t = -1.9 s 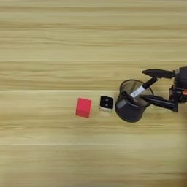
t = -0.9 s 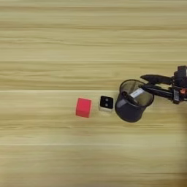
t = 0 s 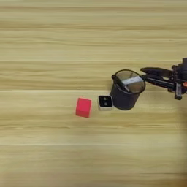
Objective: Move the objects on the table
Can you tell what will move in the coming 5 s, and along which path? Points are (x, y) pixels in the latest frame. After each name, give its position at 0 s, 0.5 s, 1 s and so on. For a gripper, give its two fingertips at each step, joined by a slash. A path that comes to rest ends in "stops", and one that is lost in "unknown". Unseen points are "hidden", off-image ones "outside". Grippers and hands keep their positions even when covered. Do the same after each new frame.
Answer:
white marker with black cap: (135, 79) (137, 70) (128, 64) (120, 91) (113, 125) (109, 129) (108, 129) (107, 129) stops
black robot gripper: (141, 70)/(140, 76) (145, 59)/(144, 66) (139, 53)/(138, 61) (129, 77)/(129, 85) (119, 110)/(120, 116) (115, 118)/(115, 124) (114, 120)/(115, 127) (113, 123)/(114, 130) (113, 125)/(113, 132) (111, 115)/(112, 131) (112, 93)/(113, 121)

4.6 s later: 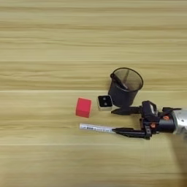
black marker: (121, 85) (121, 85) (121, 85) (121, 85) (121, 84) (120, 82) (123, 58) (126, 50) (127, 64) (125, 86) (124, 104)
black mesh pen holder: (126, 87) (126, 87) (126, 87) (126, 87) (125, 86) (122, 83) (121, 81) (120, 82) (120, 84) stops
black robot gripper: (111, 112)/(112, 130) (112, 88)/(113, 119) (116, 67)/(109, 96) (117, 61)/(108, 87) (115, 67)/(109, 85) (114, 70)/(111, 79) (119, 45)/(116, 52) (125, 35)/(122, 43) (127, 49)/(125, 58) (121, 73)/(120, 83) (116, 93)/(116, 101)

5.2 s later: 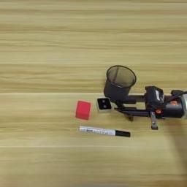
black marker: (124, 111) (125, 115) (126, 119) (128, 120) (129, 121) (130, 122) (130, 122) (131, 119) stops
black mesh pen holder: (120, 84) (120, 84) (120, 84) (120, 84) (120, 84) (120, 84) (120, 84) (120, 80) stops
black robot gripper: (114, 101)/(114, 109) (112, 107)/(112, 114) (109, 113)/(110, 119) (108, 114)/(108, 120) (108, 114)/(109, 121) (108, 115)/(109, 121) (106, 103)/(106, 119) (105, 83)/(103, 111) (125, 36)/(110, 64) (134, 24)/(115, 48) (136, 25)/(118, 46)

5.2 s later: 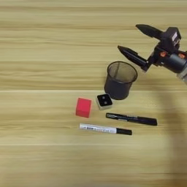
black mesh pen holder: (120, 80) (120, 80) (120, 80) (120, 80) (120, 80) (120, 80) (120, 80) (120, 79) (129, 70) (146, 67) (152, 76)
black robot gripper: (136, 25)/(118, 46) (135, 32)/(118, 52) (135, 38)/(118, 57) (134, 45)/(118, 63) (133, 49)/(118, 63) (132, 54)/(118, 64) (129, 58)/(118, 65) (125, 62)/(119, 66) (133, 55)/(130, 58) (150, 52)/(147, 54) (156, 60)/(152, 63)

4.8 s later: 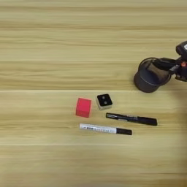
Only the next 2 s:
black mesh pen holder: (152, 75) (152, 77) (148, 78) (143, 80) (140, 80)
black robot gripper: (156, 59)/(153, 62) (156, 62)/(152, 65) (153, 61)/(149, 65) (149, 60)/(145, 64) (147, 59)/(142, 64)

